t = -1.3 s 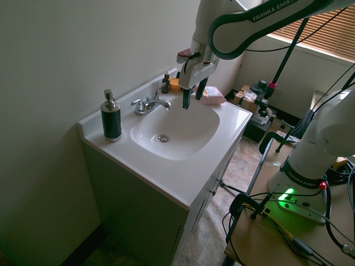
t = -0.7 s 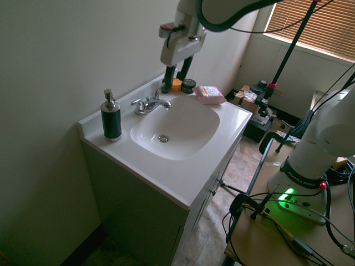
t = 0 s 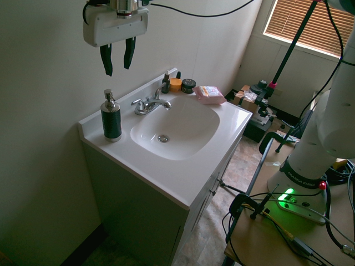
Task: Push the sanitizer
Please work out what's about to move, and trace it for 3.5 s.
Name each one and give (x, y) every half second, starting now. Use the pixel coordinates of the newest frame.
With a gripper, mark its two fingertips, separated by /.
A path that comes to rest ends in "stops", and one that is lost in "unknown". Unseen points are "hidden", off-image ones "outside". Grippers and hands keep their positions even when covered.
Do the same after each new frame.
robot gripper: (110, 76)/(126, 69) (108, 83)/(117, 79) (107, 88)/(111, 86) (108, 90)/(111, 89) (109, 93)/(111, 91) (107, 88)/(109, 87) (112, 81)/(114, 80) (154, 62)/(155, 61)

